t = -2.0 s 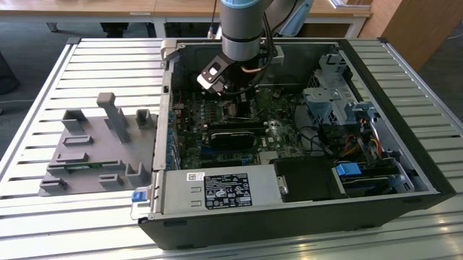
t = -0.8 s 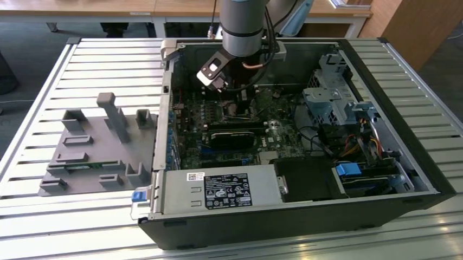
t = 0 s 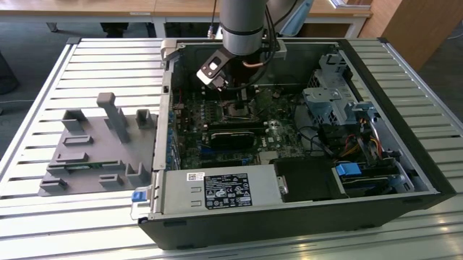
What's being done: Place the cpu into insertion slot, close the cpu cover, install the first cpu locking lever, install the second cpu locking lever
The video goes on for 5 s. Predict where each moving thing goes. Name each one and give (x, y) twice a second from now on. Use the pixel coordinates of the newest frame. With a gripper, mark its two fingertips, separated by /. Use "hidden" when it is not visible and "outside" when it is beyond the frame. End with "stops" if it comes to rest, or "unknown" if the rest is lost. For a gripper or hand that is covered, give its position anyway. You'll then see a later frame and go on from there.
gripper: (243, 121)/(242, 120) (243, 120)/(242, 120) (243, 120)/(242, 120) (243, 120)/(242, 120) (243, 119)/(242, 119) (243, 119)/(243, 119) (243, 118)/(243, 118) (243, 116)/(243, 116) (243, 114)/(243, 114) (243, 111)/(243, 111) (243, 106)/(243, 106)

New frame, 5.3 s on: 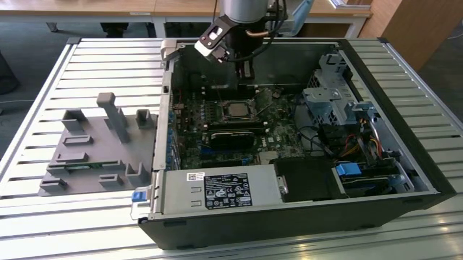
gripper: (243, 104)/(243, 103) (244, 104)/(244, 104) (245, 105)/(245, 105) (248, 104)/(248, 103) (253, 103)/(253, 103) (258, 103)/(258, 103) (262, 103)/(261, 102) (264, 103)/(264, 103) (264, 103)/(264, 103) (267, 103)/(267, 103) (269, 102)/(269, 102)

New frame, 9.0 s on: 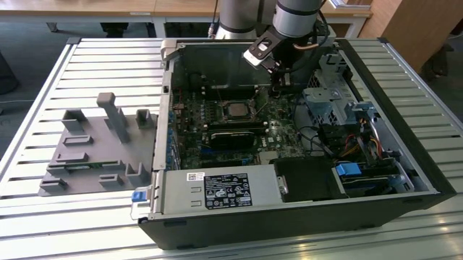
metal CPU socket cover: (261, 108) (260, 107) (258, 106) (257, 105) (254, 103) (252, 102) (250, 102) (248, 102) (246, 103) (243, 103) (242, 104)
gripper: (277, 106)/(277, 105) (277, 106)/(276, 105) (275, 106)/(275, 106) (274, 106)/(274, 106) (272, 106)/(272, 106) (270, 106)/(270, 106) (268, 107)/(268, 106) (267, 107)/(266, 107) (265, 107)/(265, 107) (264, 107)/(264, 107) (260, 108)/(260, 108)

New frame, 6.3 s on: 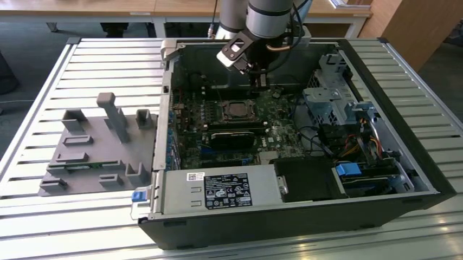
gripper: (256, 108)/(256, 108) (255, 109)/(255, 108) (254, 109)/(254, 108) (253, 109)/(253, 109) (252, 109)/(252, 109) (252, 109)/(252, 109) (252, 109)/(252, 109) (252, 108)/(252, 108) (252, 106)/(252, 106) (252, 100)/(252, 100) (253, 96)/(253, 95)

